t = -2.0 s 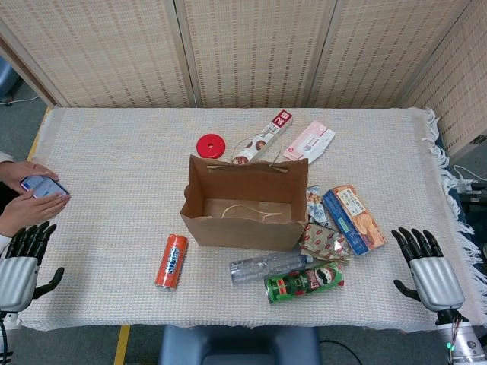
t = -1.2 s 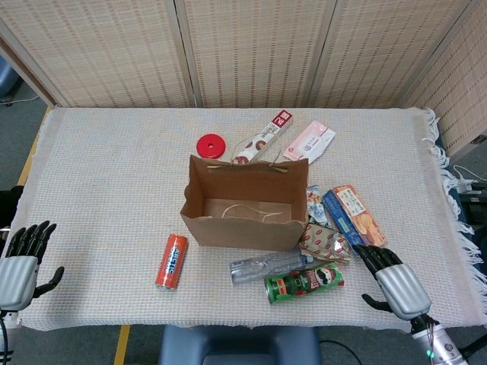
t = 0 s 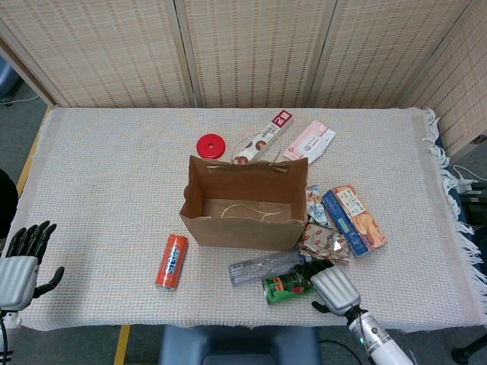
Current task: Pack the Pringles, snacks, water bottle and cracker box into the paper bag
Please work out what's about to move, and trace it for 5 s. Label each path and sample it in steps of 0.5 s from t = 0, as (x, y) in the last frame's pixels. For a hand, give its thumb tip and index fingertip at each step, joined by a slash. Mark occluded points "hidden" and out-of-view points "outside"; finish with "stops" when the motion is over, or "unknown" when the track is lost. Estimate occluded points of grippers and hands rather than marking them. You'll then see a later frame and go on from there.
green Pringles can: (301, 284) (299, 294) (280, 281) (242, 231) (244, 181) (250, 181) (250, 205) (250, 210) stops
right robot hand: (313, 303)/(294, 267) (309, 308)/(291, 278) (286, 297)/(275, 265) (251, 253)/(242, 211) (254, 204)/(251, 163) (262, 195)/(260, 152) (269, 201)/(267, 141) (320, 235)/(318, 176) (331, 269)/(318, 218) (325, 268)/(311, 222) (318, 260)/(307, 221)

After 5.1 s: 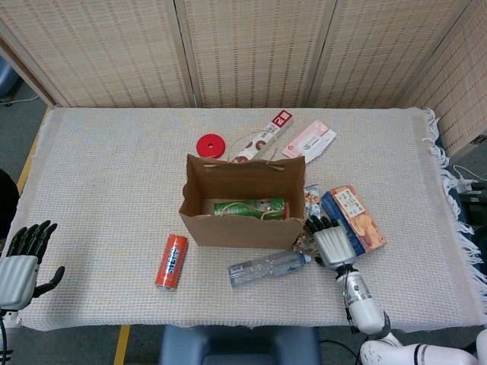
green Pringles can: (250, 210) (250, 211) (250, 211) (250, 211) (250, 211) (250, 212) (250, 214) (250, 215) (250, 215) (250, 218) (250, 221)
gold and red snack packet: (319, 243) (323, 240) (326, 192) (279, 164) (256, 168) (239, 185) (229, 197) (231, 198) stops
blue and white snack packet: (316, 212) (317, 215) (317, 216) (317, 216) (317, 216) (317, 216) (317, 216) (317, 216) (317, 215) (317, 218) (326, 197)
right robot hand: (317, 259)/(307, 221) (323, 249)/(317, 218) (326, 208)/(321, 167) (281, 179)/(278, 137) (260, 184)/(257, 133) (290, 193)/(293, 135) (323, 220)/(324, 167) (329, 243)/(323, 196) (316, 242)/(309, 200) (316, 235)/(310, 203) (330, 203)/(326, 180)

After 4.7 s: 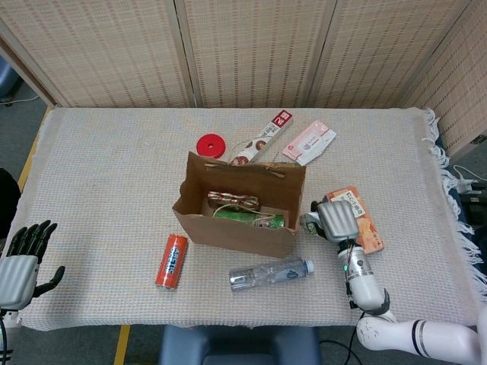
blue and white snack packet: (317, 221) (332, 181) (285, 170) (276, 186) (269, 199) stops
clear water bottle: (271, 275) (271, 275) (271, 275) (271, 275) (271, 275) (271, 275) (271, 275) (271, 275) (271, 275) (272, 278) (260, 278)
right robot hand: (317, 230)/(313, 205) (338, 184)/(336, 164) (294, 171)/(290, 151) (278, 187)/(277, 145) (273, 201)/(275, 141) (319, 216)/(320, 154) (341, 273)/(318, 224) (310, 305)/(276, 265) (286, 303)/(253, 266) (271, 294)/(251, 264) (255, 288)/(242, 262)

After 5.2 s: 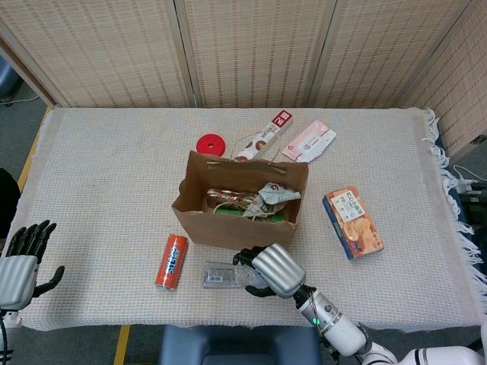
clear water bottle: (252, 278) (239, 223) (241, 183) (243, 187) (254, 206) stops
orange and blue cracker box: (353, 222) (353, 222) (353, 222) (353, 222) (353, 222) (353, 222) (353, 222) (353, 222) (353, 222) (336, 221) (321, 220)
right robot hand: (247, 287)/(234, 261) (238, 237)/(230, 205) (243, 199)/(239, 165) (246, 198)/(240, 160) (278, 201)/(276, 144) (346, 218)/(343, 174) (395, 219)/(386, 189) (392, 236)/(383, 203) (391, 253)/(380, 223) (367, 258)/(356, 231) (344, 258)/(334, 234)

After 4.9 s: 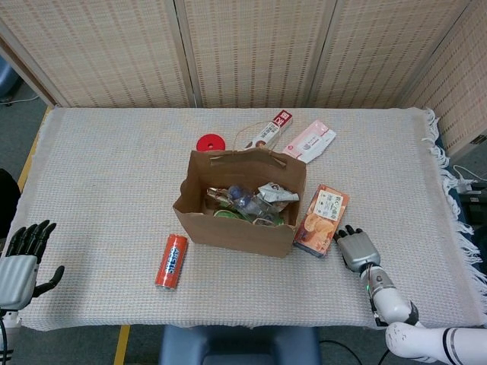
orange and blue cracker box: (321, 221) (320, 220) (320, 220) (320, 220) (320, 220) (320, 220) (323, 220) (347, 182) (328, 147) (252, 156) (256, 162)
right robot hand: (344, 257)/(335, 234) (345, 260)/(330, 235) (355, 247)/(328, 202) (338, 241)/(313, 203) (326, 235)/(303, 205) (323, 234)/(302, 208) (328, 238)/(304, 211) (353, 210)/(331, 168) (335, 183)/(306, 136) (266, 181)/(219, 164) (279, 180)/(227, 174)

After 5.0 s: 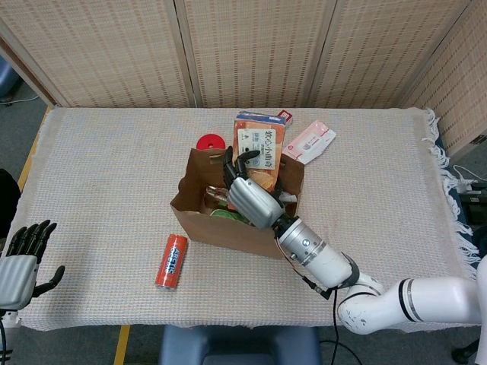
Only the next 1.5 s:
orange and blue cracker box: (256, 162) (228, 194) (225, 207) (225, 207)
right robot hand: (279, 180)/(227, 174) (272, 178)/(207, 158) (279, 202)/(252, 144) (368, 240)/(361, 188)

